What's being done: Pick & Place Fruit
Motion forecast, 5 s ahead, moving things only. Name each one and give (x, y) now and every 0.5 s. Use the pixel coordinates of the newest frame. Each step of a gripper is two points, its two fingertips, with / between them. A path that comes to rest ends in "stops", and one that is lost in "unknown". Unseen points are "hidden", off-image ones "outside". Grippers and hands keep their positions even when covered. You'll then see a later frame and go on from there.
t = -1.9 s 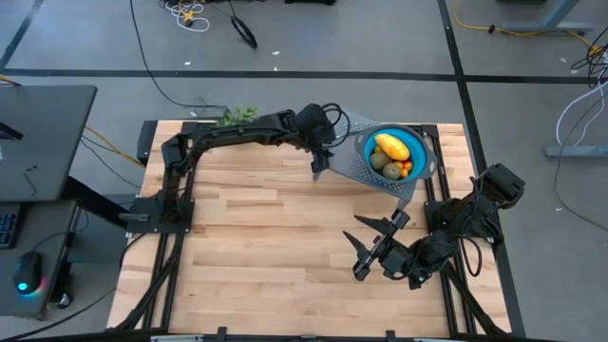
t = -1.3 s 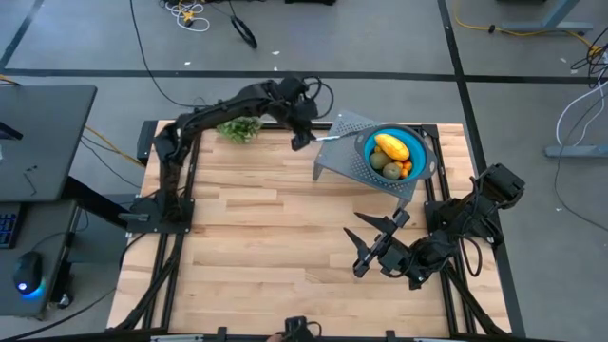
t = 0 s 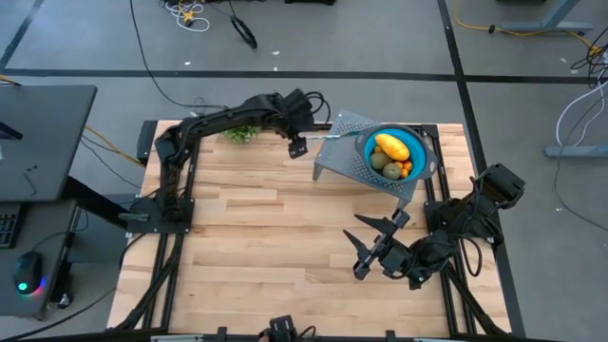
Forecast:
robot's left gripper: (300, 130)/(304, 143) (300, 130)/(304, 143) (296, 130)/(295, 145) (303, 120)/(303, 136) (311, 126)/(310, 140) (314, 125)/(314, 140) (312, 124)/(313, 138) (311, 127)/(312, 140) (313, 127)/(314, 138) stops
robot's right gripper: (344, 230)/(355, 215) (345, 232)/(356, 217) (345, 228)/(356, 214) (345, 220)/(356, 207) (343, 190)/(355, 179) (351, 172)/(364, 161) (349, 163)/(362, 152) stops

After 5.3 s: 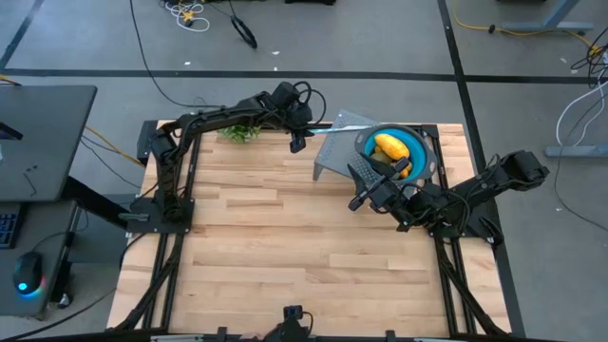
blue and white striped straw: (341, 129) (341, 139) (343, 142) stops
robot's left gripper: (313, 132)/(314, 135) (316, 132)/(316, 134) (317, 132)/(317, 134) (317, 146)/(318, 150) (321, 148)/(321, 152) (320, 140)/(320, 144) (323, 153)/(323, 153) (323, 159)/(323, 159) (325, 160)/(325, 160) (328, 164)/(328, 164) (325, 157)/(325, 157)

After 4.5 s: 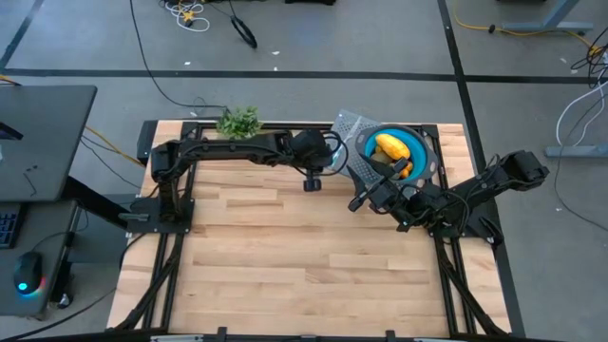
robot's left gripper: (328, 164)/(328, 164) (325, 157)/(325, 157) (321, 182)/(321, 182) (332, 183)/(332, 183) (335, 177)/(335, 177) (334, 173)/(334, 173) (335, 173)/(335, 173) (337, 173)/(337, 173) (331, 163)/(331, 164) (320, 174)/(320, 174) (288, 172)/(288, 172)
robot's right gripper: (347, 166)/(359, 154) (347, 166)/(359, 154) (347, 166)/(359, 154) (347, 166)/(359, 154) (347, 167)/(359, 155) (347, 167)/(359, 155) (347, 167)/(359, 155) (347, 167)/(359, 155) (346, 167)/(358, 156) (340, 177)/(351, 163) (328, 212)/(330, 195)

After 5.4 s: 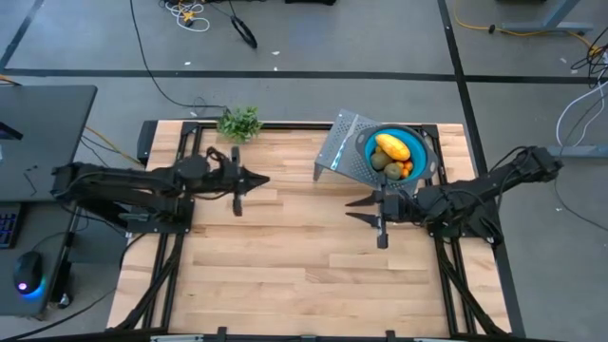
robot's left gripper: (271, 178)/(271, 178) (257, 183)/(257, 183) (257, 186)/(257, 186) (257, 187)/(257, 187) (254, 193)/(254, 193) (241, 192)/(241, 192) stops
robot's right gripper: (345, 215)/(345, 205) (367, 210)/(367, 209) (390, 224)/(390, 223) (389, 224)/(389, 223) (388, 225)/(388, 224) (386, 216)/(385, 215) stops

